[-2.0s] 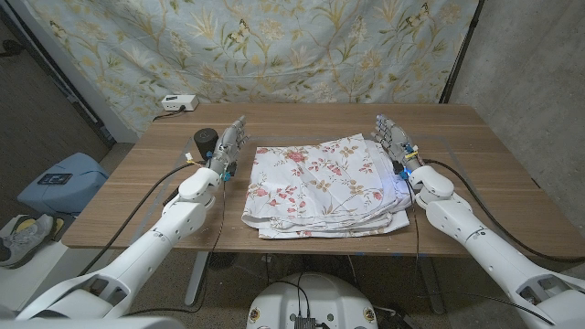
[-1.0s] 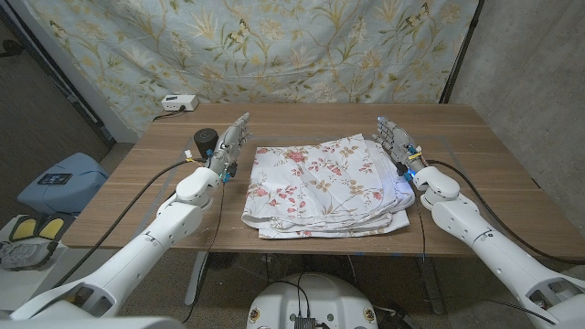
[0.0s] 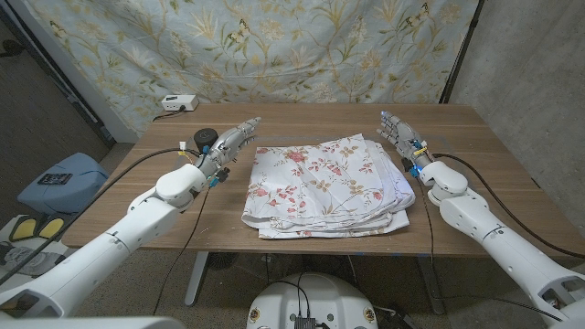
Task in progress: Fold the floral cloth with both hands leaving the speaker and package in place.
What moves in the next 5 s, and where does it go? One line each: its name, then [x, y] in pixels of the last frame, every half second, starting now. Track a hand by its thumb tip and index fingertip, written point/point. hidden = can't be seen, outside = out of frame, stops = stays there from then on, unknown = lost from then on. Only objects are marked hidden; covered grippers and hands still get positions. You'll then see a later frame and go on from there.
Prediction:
left robot hand: [252, 126]/[261, 118] [266, 132]/[271, 123] [274, 142]/[281, 129] [284, 151]/[284, 137] [284, 162]/[284, 148] [281, 174]/[284, 159] [279, 185]/[284, 170] [279, 196]/[285, 182] [279, 202]/[287, 191] [278, 203]/[286, 194] [277, 204]/[284, 198]
right robot hand: [381, 125]/[383, 112] [380, 126]/[385, 109] [382, 122]/[388, 103] [384, 117]/[390, 98] [385, 115]/[390, 96] [386, 114]/[390, 94] [386, 114]/[389, 94] [385, 115]/[387, 97] [383, 115]/[383, 99] [381, 116]/[379, 100] [378, 116]/[373, 102]

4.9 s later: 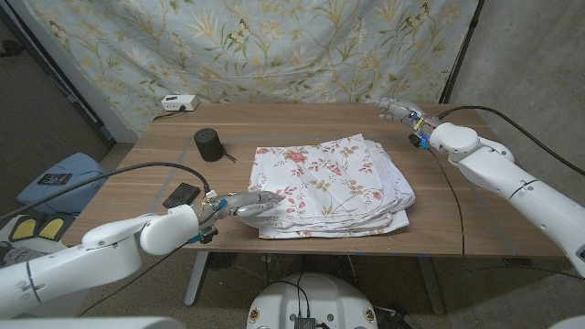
right robot hand: [378, 116]/[375, 101] [378, 118]/[367, 105] [376, 123]/[360, 114] [379, 129]/[362, 122] [383, 135]/[365, 131] [382, 140]/[365, 135] [381, 143]/[363, 138] [378, 143]/[359, 138] [375, 143]/[355, 140] [374, 144]/[353, 144] [374, 146]/[353, 148]

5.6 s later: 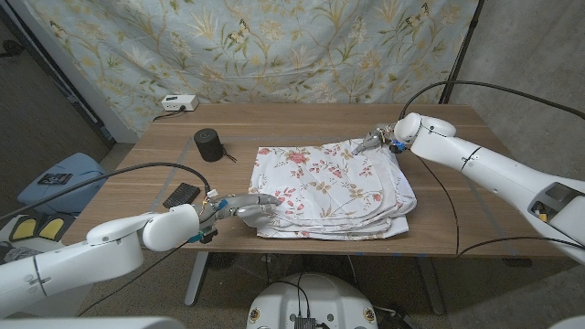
white floral cloth: [329, 190] [329, 190] [329, 188] [329, 187] [327, 186] [326, 184] [324, 184] [322, 183] [320, 182] stops
right robot hand: [374, 148]/[353, 153] [371, 144]/[350, 151] [367, 138]/[347, 148] [363, 132]/[343, 145] [357, 127]/[338, 141] [353, 125]/[333, 140] [347, 124]/[328, 140] [342, 122]/[323, 138] [337, 120]/[318, 136] [332, 119]/[314, 135] [325, 120]/[307, 137]

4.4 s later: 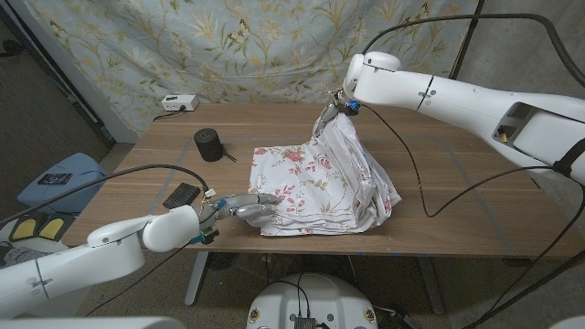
white floral cloth: [319, 182] [317, 182] [314, 182] [311, 182] [306, 183] [302, 183] [299, 184] [298, 186] stops
right robot hand: [334, 119]/[315, 135] [327, 120]/[309, 136] [320, 120]/[302, 137] [313, 122]/[296, 139] [304, 125]/[287, 143] [295, 128]/[278, 146] [291, 133]/[273, 149] [288, 138]/[270, 152] [285, 144]/[267, 153] [282, 150]/[264, 155] [279, 153]/[261, 157]

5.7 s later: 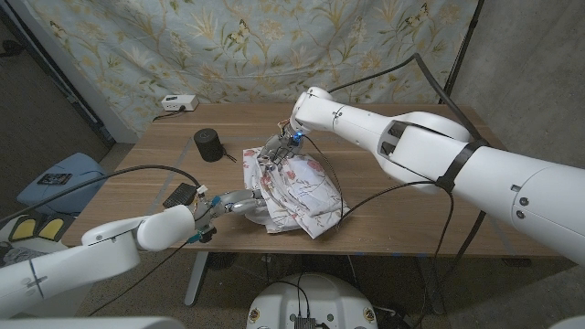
white floral cloth: [294, 190] [296, 188] [298, 187] [299, 185] stops
left robot hand: [266, 203]/[273, 195] [269, 196]/[276, 188] [273, 189]/[279, 182] [275, 182]/[281, 175] [275, 174]/[284, 164] [286, 171]/[293, 160] [294, 178]/[301, 167] [288, 190]/[301, 181] [287, 198]/[297, 191] [287, 201]/[297, 193] [289, 205]/[297, 193]
right robot hand: [276, 158]/[258, 159] [280, 156]/[262, 156] [284, 155]/[266, 154] [288, 153]/[270, 152] [291, 152]/[273, 151] [292, 151]/[275, 150] stops

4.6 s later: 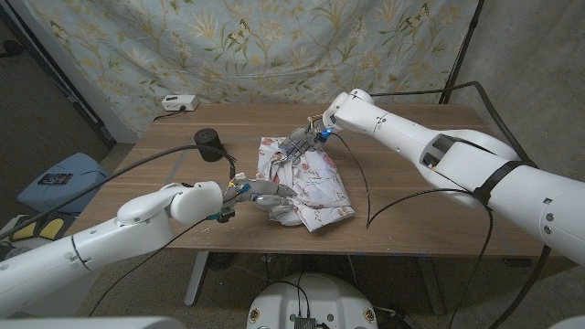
white floral cloth: [303, 183] [303, 184] [303, 184] [301, 183] [301, 183] [300, 182] [299, 182] [296, 181] [294, 180] stops
left robot hand: [287, 201]/[297, 194] [289, 205]/[297, 193] [291, 207]/[296, 193] [292, 207]/[296, 191] [292, 207]/[295, 190] [290, 207]/[294, 190] [286, 208]/[290, 190] [281, 208]/[285, 190] [280, 208]/[283, 190] stops
right robot hand: [294, 149]/[279, 147] [292, 147]/[276, 146] [286, 142]/[273, 143] [284, 135]/[270, 138] [286, 129]/[272, 132] [292, 124]/[279, 126] [297, 121]/[287, 122] [302, 119]/[292, 121] [304, 118]/[294, 121] stops

